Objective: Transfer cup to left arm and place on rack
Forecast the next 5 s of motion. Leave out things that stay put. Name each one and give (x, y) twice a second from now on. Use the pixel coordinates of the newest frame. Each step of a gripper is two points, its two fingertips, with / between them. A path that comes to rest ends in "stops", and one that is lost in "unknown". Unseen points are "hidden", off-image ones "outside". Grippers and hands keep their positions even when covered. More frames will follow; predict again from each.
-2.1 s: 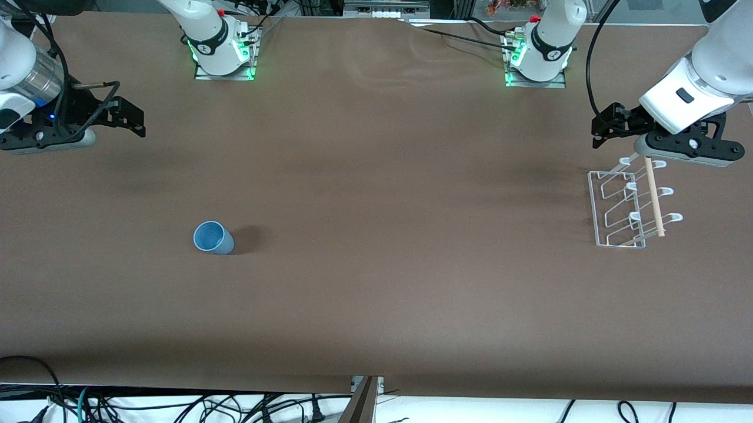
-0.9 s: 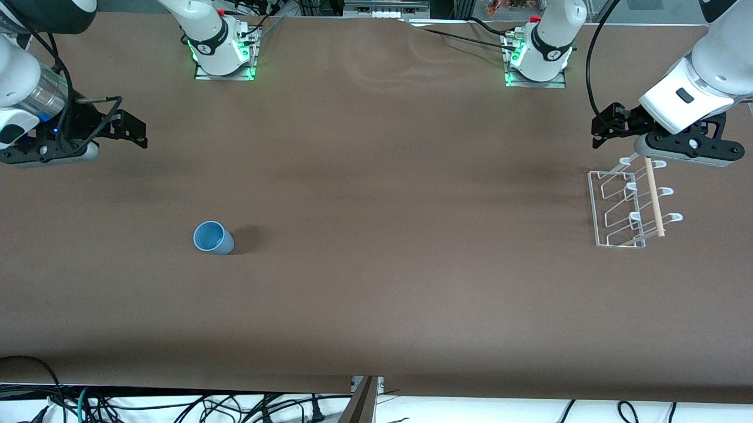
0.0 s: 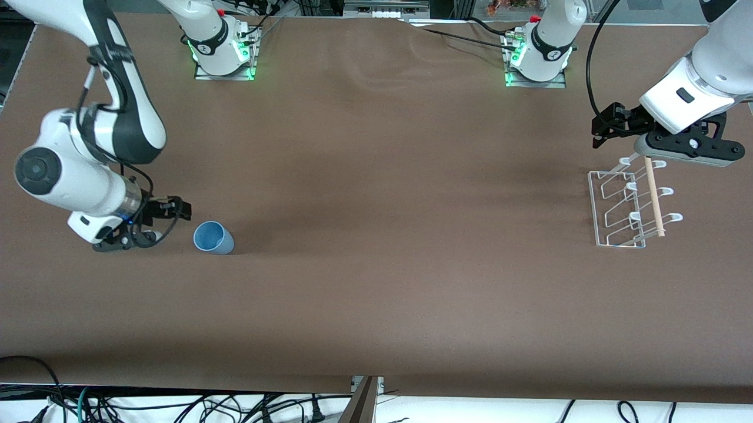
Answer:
blue plastic cup: (213, 237) (213, 237) (213, 237) (222, 235) (282, 220) (380, 195) (435, 170) (445, 162) (446, 159) (448, 157) (454, 154)
robot's left gripper: (595, 144)/(644, 152) (595, 144)/(644, 152) (595, 144)/(644, 152) (596, 144)/(644, 152) (581, 148)/(627, 157) (553, 155)/(588, 174) (534, 157)/(551, 192) (517, 156)/(521, 199) (450, 140)/(452, 183) (444, 144)/(446, 178) (448, 140)/(449, 174)
robot's right gripper: (152, 222)/(187, 217) (167, 241)/(200, 235) (183, 240)/(207, 236) (203, 238)/(205, 238) (261, 227)/(263, 228) (373, 187)/(374, 188) (428, 158)/(429, 160) (437, 151)/(438, 152) (438, 149)/(440, 151) (440, 147)/(441, 148) (431, 148)/(441, 158)

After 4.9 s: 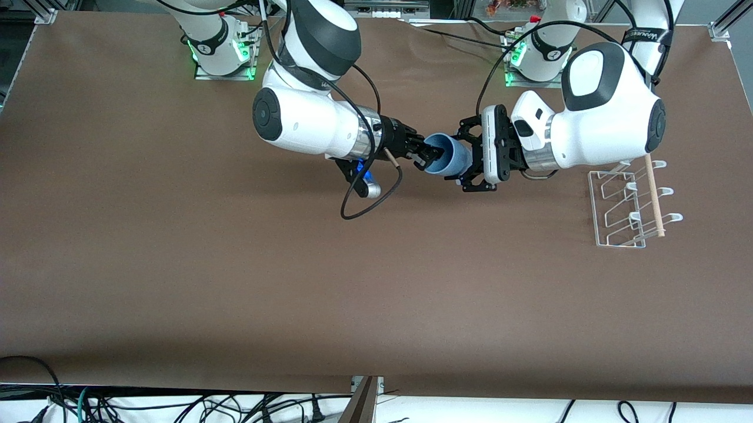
blue plastic cup: (448, 155) (477, 151) (529, 155) hidden hidden (648, 152) (648, 147) (632, 157) (605, 174) (605, 174) hidden
robot's left gripper: (445, 142)/(446, 176) (481, 137)/(483, 171) (540, 137)/(552, 167) (591, 146)/(610, 172) (632, 153)/(652, 176) (637, 148)/(655, 169) (638, 135)/(653, 157) (644, 141)/(658, 163) (639, 139)/(656, 164) (631, 141)/(657, 163) (610, 145)/(650, 159)
robot's right gripper: (436, 147)/(442, 153) (376, 151)/(400, 174) (243, 171)/(269, 193) (154, 177)/(186, 196) (124, 174)/(159, 189) (121, 155)/(161, 162) (114, 150)/(156, 155) (116, 151)/(158, 156) (116, 151)/(158, 156) (126, 152)/(168, 155) (128, 153)/(170, 156)

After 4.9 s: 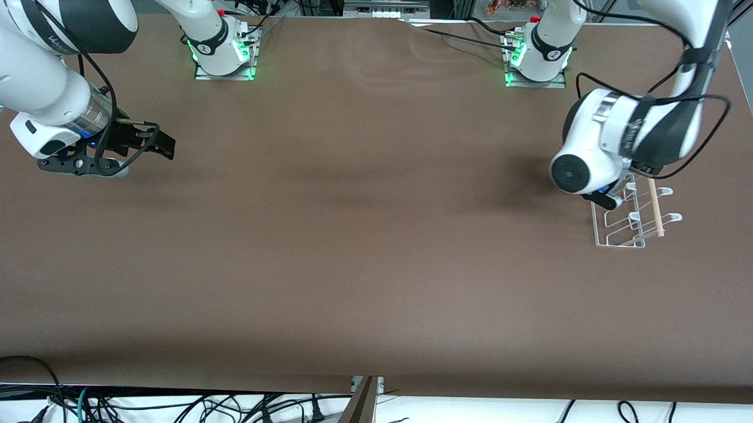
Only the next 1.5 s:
robot's left gripper: (614, 143)/(651, 159) (591, 155)/(637, 163) (603, 172)/(653, 177) (604, 169)/(651, 171)

